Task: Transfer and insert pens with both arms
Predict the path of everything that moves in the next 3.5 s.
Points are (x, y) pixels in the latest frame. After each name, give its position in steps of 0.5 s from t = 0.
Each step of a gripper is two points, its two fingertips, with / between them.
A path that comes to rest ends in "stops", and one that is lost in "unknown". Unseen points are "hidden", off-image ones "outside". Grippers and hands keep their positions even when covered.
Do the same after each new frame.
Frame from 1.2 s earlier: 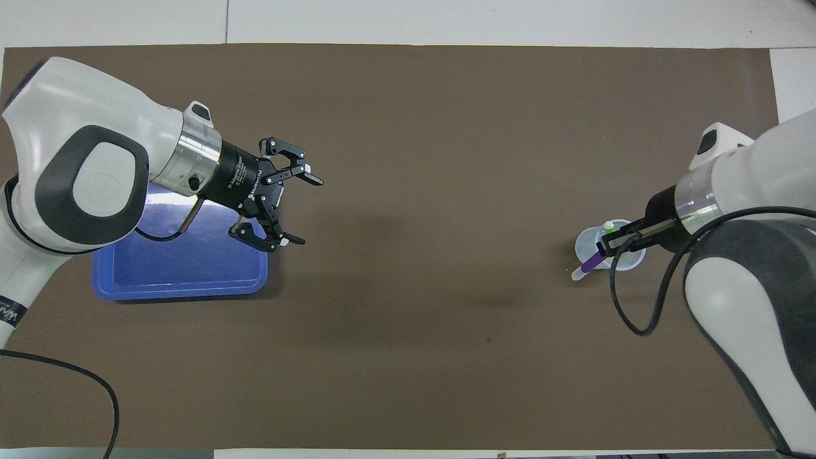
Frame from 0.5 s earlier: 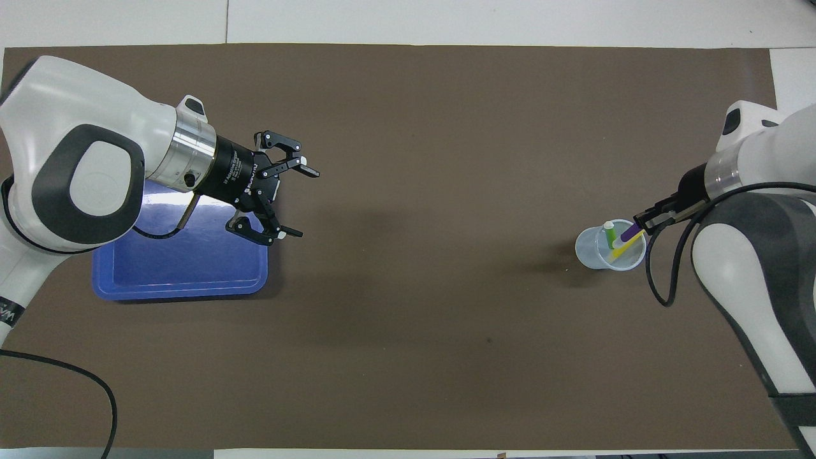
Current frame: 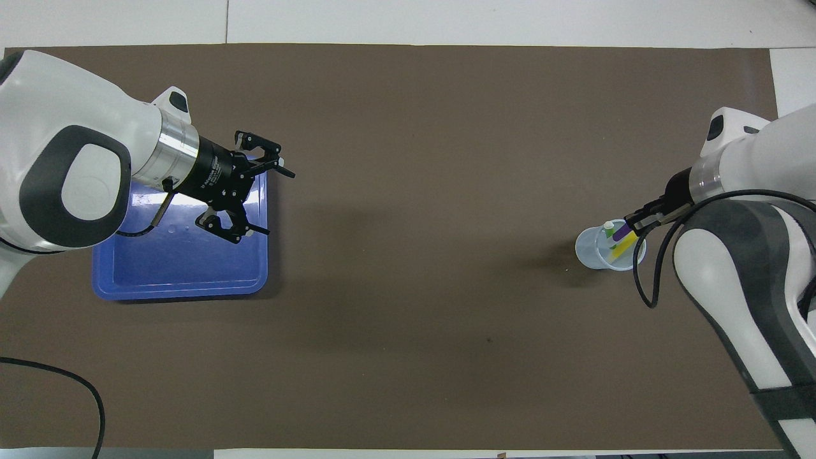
purple pen: (621, 233) (615, 261) stops
robot's left gripper: (289, 178)/(266, 229) (229, 185)/(192, 230) (161, 200)/(106, 228) (105, 222)/(35, 226) (117, 228)/(50, 225) (104, 221)/(35, 217) stops
robot's right gripper: (637, 217)/(629, 222) (657, 208)/(620, 228) (717, 210)/(659, 229) (814, 207)/(741, 218) outside/(748, 215) (794, 209)/(726, 213) (802, 208)/(732, 209) (810, 204)/(740, 204)

